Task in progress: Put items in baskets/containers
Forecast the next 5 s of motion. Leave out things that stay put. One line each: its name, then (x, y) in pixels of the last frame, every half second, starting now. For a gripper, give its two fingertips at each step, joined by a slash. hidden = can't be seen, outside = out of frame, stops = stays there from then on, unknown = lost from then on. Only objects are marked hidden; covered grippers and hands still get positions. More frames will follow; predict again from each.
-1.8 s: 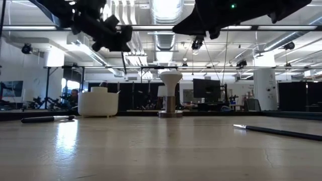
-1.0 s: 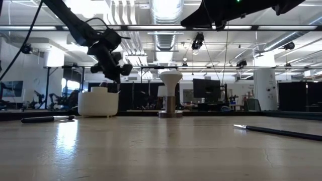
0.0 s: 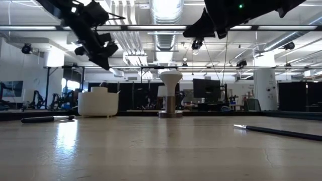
thick black brush with silver ferrule: (48, 119) (48, 119) (48, 119) (51, 119) (69, 105) (89, 90) (111, 78) (110, 78) (110, 88) (110, 97) (110, 99)
robot's left gripper: (107, 69)/(107, 69) (91, 80)/(91, 80) (73, 101)/(78, 102) (64, 113)/(69, 116) (69, 115)/(69, 115) (106, 76)/(106, 76) (119, 60)/(119, 60) (116, 63)/(116, 63) (116, 80)/(116, 80) (111, 79)/(114, 79) (124, 60)/(124, 60)
robot's right gripper: (184, 35)/(184, 35) (183, 34)/(184, 35) (183, 34)/(184, 35) (183, 34)/(184, 34) (183, 34)/(184, 34) (184, 35)/(184, 35) (184, 35)/(184, 35) (183, 33)/(184, 33) (184, 32)/(184, 32) (184, 33)/(184, 33) (189, 45)/(189, 45)

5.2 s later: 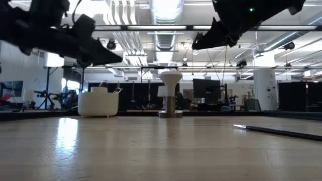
thin black brush with silver ferrule: (282, 133) (282, 133) (282, 133) (282, 131) (282, 131) (281, 130) (253, 113) (206, 31) (186, 8) (175, 4) (167, 4)
robot's left gripper: (121, 60)/(121, 60) (116, 75)/(116, 75) (118, 85)/(118, 85) (120, 88)/(120, 88) (119, 89)/(119, 89) (119, 90)/(119, 90) (128, 90)/(129, 90) (145, 33)/(144, 27) outside outside outside
robot's right gripper: (194, 48)/(195, 48) (239, 72)/(239, 72) (255, 94)/(257, 96) (232, 108)/(235, 110) (235, 125)/(237, 123) (240, 133)/(241, 132) (222, 114)/(222, 114) outside outside outside outside

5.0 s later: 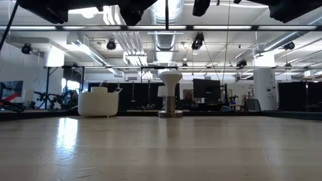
thin black brush with silver ferrule: (167, 4) (159, 13) (138, 58) (127, 73) (117, 88) (111, 98) hidden hidden hidden hidden hidden
robot's left gripper: outside outside (143, 47)/(144, 47) (119, 67)/(120, 67) (115, 78)/(116, 78) (114, 83)/(117, 83) (127, 76)/(127, 76) (131, 63)/(131, 63) (133, 68)/(133, 68) stops
robot's right gripper: outside outside outside outside outside outside (206, 19)/(206, 19) (261, 80)/(261, 80) outside outside outside

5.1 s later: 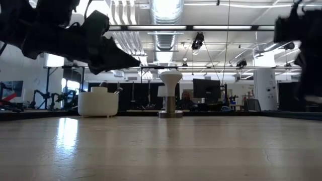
black-handled makeup brush: (319, 101) (270, 70) (222, 40) (182, 17) (174, 26) (138, 52) (119, 73) hidden hidden hidden hidden
robot's left gripper: (137, 64)/(137, 64) (155, 24)/(154, 18) (170, 7)/outside (178, 2)/outside (172, 9)/(172, 9) (138, 45)/(138, 45) (118, 65)/(118, 65) (112, 76)/(113, 76) (111, 79)/(113, 79) (104, 74)/(104, 74) (89, 55)/(89, 55)
robot's right gripper: (303, 102)/(303, 102) outside outside outside outside (175, 0)/(175, 3) (176, 2)/(176, 3) outside/(175, 0) stops

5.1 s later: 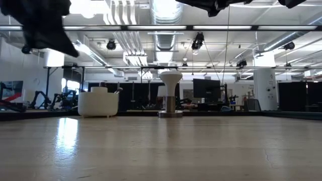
long black makeup brush: hidden hidden hidden (1, 128) (1, 128) (1, 128) (1, 119) (34, 87) (82, 62) (108, 68) (113, 70)
robot's left gripper: (79, 53)/(79, 53) (33, 76)/(33, 76) outside outside outside outside outside (61, 64)/(61, 64) (100, 37)/(100, 37) (126, 52)/(126, 52) (116, 55)/(116, 55)
robot's right gripper: outside (175, 2)/(175, 2) (176, 7)/(176, 7) (176, 7)/(176, 7) (176, 9)/(176, 9) (176, 9)/(176, 9) (176, 9)/(176, 9) (176, 9)/(176, 9) (176, 9)/(176, 10) (177, 11)/(177, 11) (172, 13)/(172, 13)

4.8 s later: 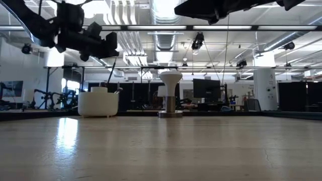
long black makeup brush: (112, 70) (115, 74) (114, 87) (108, 99) stops
robot's left gripper: (118, 54)/(118, 54) (120, 60)/(120, 60) (122, 72)/(123, 72) (119, 66)/(121, 66) (116, 60)/(116, 60) (112, 55)/(112, 55) (102, 52)/(102, 52) (94, 50)/(94, 50) (86, 49)/(86, 49) (81, 52)/(81, 52) (82, 53)/(82, 53)
robot's right gripper: (175, 12)/(175, 12) (171, 19)/(171, 19) (171, 19)/(171, 19) (171, 19)/(171, 20) (175, 26)/(175, 26) (213, 20)/(213, 20) (242, 19)/(242, 19) (250, 22)/(250, 23) (254, 27)/(254, 27) (251, 45)/(251, 45) (246, 50)/(246, 50)

